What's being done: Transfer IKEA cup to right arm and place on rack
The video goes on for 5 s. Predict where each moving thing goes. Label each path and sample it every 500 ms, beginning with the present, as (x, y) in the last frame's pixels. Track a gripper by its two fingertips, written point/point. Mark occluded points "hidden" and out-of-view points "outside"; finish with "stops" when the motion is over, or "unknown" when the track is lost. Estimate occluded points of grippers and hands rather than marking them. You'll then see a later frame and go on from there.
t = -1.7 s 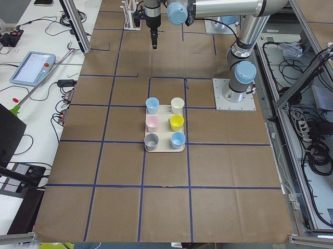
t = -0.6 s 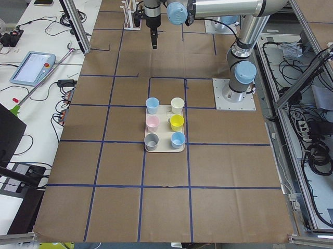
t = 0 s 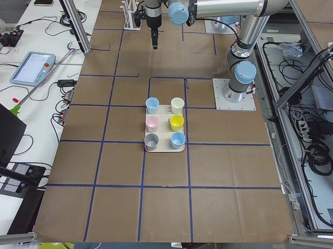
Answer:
light blue cup: (152, 105) (152, 105) (152, 105) (152, 105) (152, 105) (152, 105) (152, 105) (152, 105) (151, 102) (145, 89) (135, 63)
robot's left gripper: (155, 49)/(155, 39) (152, 55)/(152, 44) (153, 74)/(153, 62) (152, 84)/(154, 71) (150, 95)/(151, 83) (152, 103)/(153, 92) (153, 105)/(155, 93) (154, 104)/(154, 99) (154, 103)/(154, 103) (145, 82)/(145, 82) (138, 57)/(138, 56)
robot's right gripper: outside outside outside outside outside outside outside outside (144, 2)/outside outside outside

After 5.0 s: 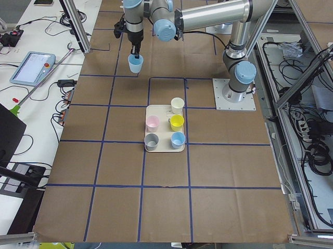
light blue cup: (135, 63) (134, 46) (133, 28) (139, 24) (145, 19) (149, 16) (151, 15) (151, 15) (151, 15) (151, 15) (148, 13)
robot's left gripper: (138, 57)/(138, 56) (137, 34)/(137, 34) (136, 18)/(136, 17) (142, 12)/(142, 12) (152, 13)/(153, 12) (155, 13)/(155, 13) (156, 12)/(157, 12) (157, 12)/(157, 12) (157, 12)/(157, 12) (156, 12)/(157, 11) (154, 13)/(159, 8)
robot's right gripper: outside outside/(153, 1) outside/(156, 6) outside/(158, 12) (152, 2)/(158, 15) (150, 3)/(157, 16) (149, 4)/(157, 17) (147, 7)/(155, 19) (146, 8)/(154, 20) stops

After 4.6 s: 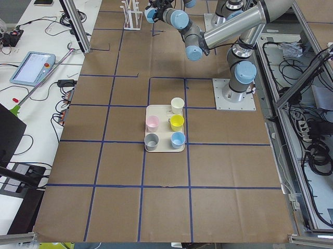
light blue cup: (151, 15) (148, 13) (144, 12) (142, 10) hidden hidden hidden hidden hidden hidden (122, 6)
robot's left gripper: (156, 12)/(157, 11) (153, 14)/(160, 7) (148, 20)/(159, 9) (142, 38)/(148, 25) (146, 52)/(146, 39) (153, 46)/(153, 36) (155, 45)/(155, 35) (155, 46)/(155, 36) (154, 45)/(154, 35) (154, 45)/(154, 35) (158, 50)/(158, 39)
robot's right gripper: (147, 11)/(153, 20) (147, 11)/(153, 20) (145, 11)/(151, 19) (134, 2)/(139, 10) outside outside outside outside outside (117, 0)/outside (118, 2)/outside

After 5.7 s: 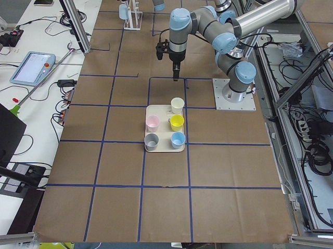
cream cup: (177, 105) (177, 105) (177, 105) (177, 105) (177, 105) (175, 105) (173, 105) (159, 82) (145, 54) (132, 26) (126, 17)
robot's left gripper: (175, 78)/(175, 65) (176, 89)/(176, 76) (174, 98)/(175, 86) (175, 103)/(175, 91) (177, 104)/(177, 93) (178, 104)/(178, 98) (174, 100)/(174, 100) (158, 83)/(158, 82) (139, 48)/(139, 48) (133, 19)/(133, 18) (131, 13)/(131, 12)
robot's right gripper: outside outside outside outside outside/(144, 3) outside/(147, 5) outside/(147, 5) outside/(147, 6) outside/(147, 6) outside/(147, 6) outside/(149, 10)

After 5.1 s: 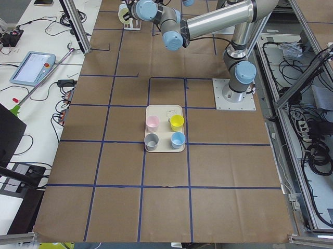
cream cup: (125, 16) (135, 16) (142, 17) (143, 17) (144, 16) (144, 16) (144, 16) (144, 16) (141, 13) (135, 8) hidden
robot's left gripper: (133, 14)/(133, 14) (143, 16)/(143, 15) (149, 16)/(150, 16) (150, 16)/(151, 15) (151, 15)/(151, 15) (151, 15)/(151, 15) (150, 15)/(151, 15) (148, 16)/(152, 14) (143, 20)/(155, 13) (134, 29)/(146, 20) (122, 40)/(129, 27)
robot's right gripper: outside/(149, 11) (146, 1)/(153, 14) (145, 3)/(153, 16) (142, 5)/(150, 18) (139, 7)/(147, 20) (138, 10)/(146, 22) (138, 13)/(144, 22) (138, 13)/(144, 21) (137, 12)/(143, 21) (131, 7)/(136, 16) outside/(128, 5)

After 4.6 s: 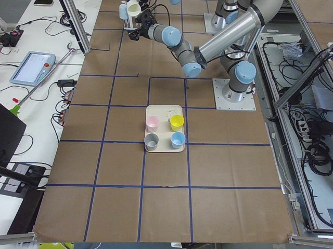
cream cup: (134, 8) hidden hidden hidden hidden hidden hidden hidden (124, 2) stops
robot's left gripper: (132, 30)/(143, 21) (121, 42)/(127, 29) (138, 50)/(138, 39) (151, 49)/(151, 39) (152, 48)/(151, 38) (152, 46)/(152, 36) stops
robot's right gripper: (129, 5)/(135, 14) outside/(127, 3) outside outside outside outside outside outside outside outside outside

